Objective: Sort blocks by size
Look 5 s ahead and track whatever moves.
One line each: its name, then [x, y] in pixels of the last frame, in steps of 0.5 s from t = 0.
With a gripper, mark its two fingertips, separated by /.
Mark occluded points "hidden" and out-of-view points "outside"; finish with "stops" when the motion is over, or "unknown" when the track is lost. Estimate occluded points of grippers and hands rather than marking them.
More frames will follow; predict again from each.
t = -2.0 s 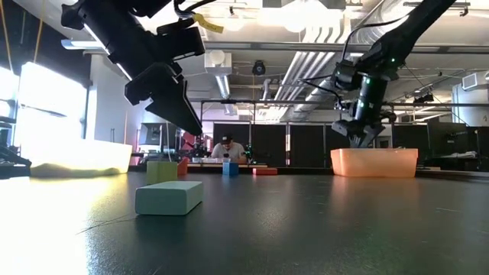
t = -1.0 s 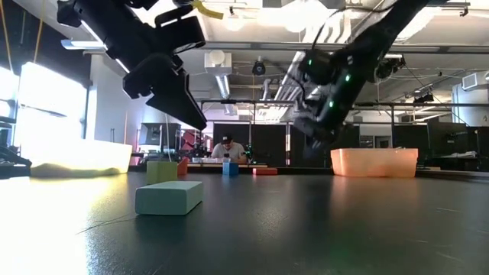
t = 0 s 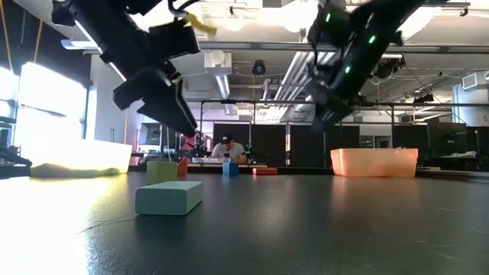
yellow-green cube: [162, 173] [162, 173] [163, 173] [163, 173] [167, 170] [185, 155] [202, 140] [202, 118] [201, 95] [346, 79] hidden
left gripper: [192, 137]/[199, 134] [186, 138]/[191, 133] [181, 152]/[185, 146] [176, 166]/[178, 160] [177, 174]/[177, 168] [196, 160]/[195, 154] [216, 146]/[213, 141] [214, 114]/[209, 120] [212, 82]/[204, 100] [204, 76]/[207, 94] [200, 82]/[207, 97]
right gripper: [312, 133]/[318, 133] [329, 100]/[334, 104] [297, 105]/[304, 111] [264, 109]/[275, 118] [235, 113]/[249, 125] [225, 113]/[239, 136] [214, 113]/[228, 147] [211, 93]/[215, 124] [208, 73]/[201, 100] [348, 65]/[350, 80] outside

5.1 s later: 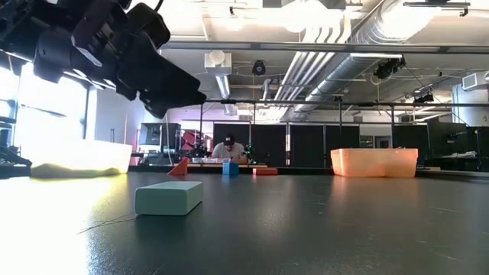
mint green flat block: [169, 198] [169, 198] [169, 198] [169, 198] [179, 195] [227, 182] [236, 177] [236, 177] [153, 137] [103, 127] hidden
left gripper: [199, 83]/[206, 99] [182, 82]/[187, 89] [164, 80]/[168, 79] [164, 93]/[168, 87] [207, 152]/[213, 146] [232, 168]/[236, 162] [233, 157]/[238, 153] [244, 182]/[238, 176] [155, 143]/[159, 139] [106, 125]/[102, 129] [103, 119]/[100, 120]
right gripper: outside outside outside [370, 23]/[379, 40] [350, 54]/[364, 64] [352, 58]/[366, 67] [351, 58]/[365, 67] [350, 70]/[364, 76] [344, 72]/[359, 77] [340, 74]/[355, 78] [338, 75]/[354, 79]

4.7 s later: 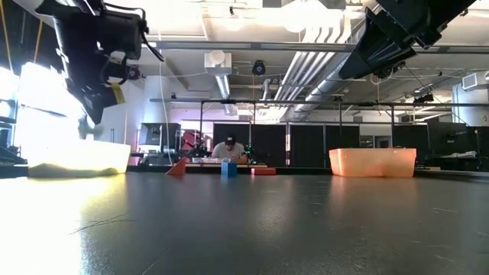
yellow-green cube: hidden hidden hidden hidden hidden hidden [195, 76] [238, 69] [261, 68] [299, 73] hidden
left gripper: [97, 124]/[86, 131] [106, 116]/[109, 113] outside outside outside outside [203, 67]/[197, 84] [252, 57]/[248, 81] [259, 56]/[256, 79] [259, 63]/[264, 84] [257, 72]/[264, 91]
right gripper: [338, 75]/[354, 79] [338, 75]/[354, 79] [316, 64]/[322, 69] [309, 70]/[313, 74] [309, 72]/[313, 76] [305, 79]/[313, 84] [281, 67]/[287, 79] [246, 46]/[240, 71] [262, 56]/[251, 81] [298, 64]/[291, 78] outside

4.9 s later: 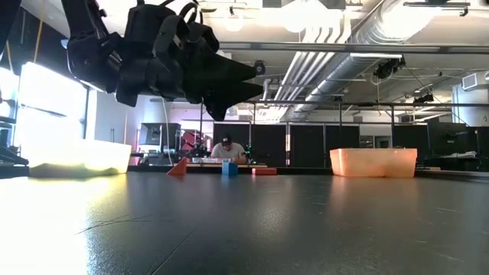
left gripper: [257, 72]/[264, 90] [256, 75]/[263, 93] [256, 78]/[263, 95] [256, 81]/[262, 98] [250, 90]/[252, 105] [244, 100]/[241, 112] [215, 120]/[211, 123] [196, 136]/[203, 132] [195, 139]/[204, 133] stops
right gripper: outside outside outside outside outside [341, 99]/[345, 102] [298, 130]/[303, 132] [272, 137]/[279, 138] [264, 155]/[271, 156] [265, 169]/[269, 169] [275, 170]/[279, 170]

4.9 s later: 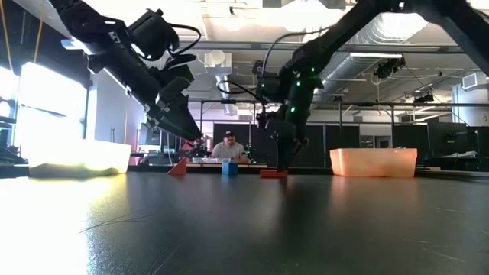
red flat block: [274, 173] [266, 174] [259, 175] [258, 176] [264, 176] [264, 176] [268, 176] [265, 175] [262, 174] [252, 152] [242, 121]
left gripper: [193, 141]/[202, 136] [198, 135]/[206, 130] [202, 129]/[210, 124] [205, 125]/[212, 120] [206, 123]/[214, 118] [209, 121]/[216, 115] [210, 126]/[218, 118] [215, 138]/[223, 128] [219, 150]/[229, 137] [233, 147]/[238, 127] [249, 135]/[247, 109]
right gripper: [278, 171]/[283, 170] [260, 168]/[265, 168] [242, 164]/[247, 165] [242, 160]/[246, 162] [255, 159]/[261, 161] [251, 163]/[258, 167] [280, 154]/[287, 157] [271, 163]/[277, 167] [262, 173]/[267, 177] [250, 151]/[256, 157] [238, 116]/[248, 124]

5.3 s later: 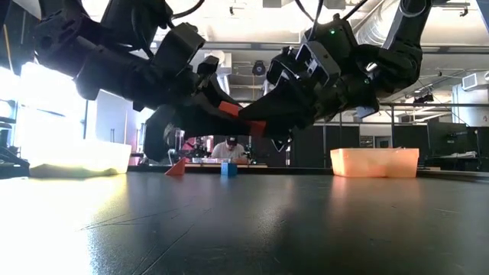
red flat block: [242, 118] [175, 124] [108, 131] hidden hidden hidden hidden hidden hidden hidden hidden
blue cube: [230, 169] [230, 169] [230, 169] [230, 169] [230, 169] [230, 169] [230, 169] [230, 169] [241, 141] [293, 70] hidden
left gripper: [250, 131]/[243, 109] [180, 135]/[179, 120] [110, 139]/[115, 130] [99, 140]/[106, 134] [134, 130]/[143, 126] [156, 126]/[167, 122] [155, 132]/[163, 127] [155, 138]/[158, 132] [145, 148]/[148, 143] [131, 157]/[135, 153] [132, 158]/[136, 155]
right gripper: [238, 115]/[248, 122] [234, 119]/[243, 131] [230, 124]/[239, 139] [229, 125]/[238, 142] [230, 135]/[242, 148] [230, 149]/[243, 156] [229, 159]/[239, 162] [227, 168]/[236, 169] [239, 142]/[246, 144] [290, 69]/[299, 73] outside

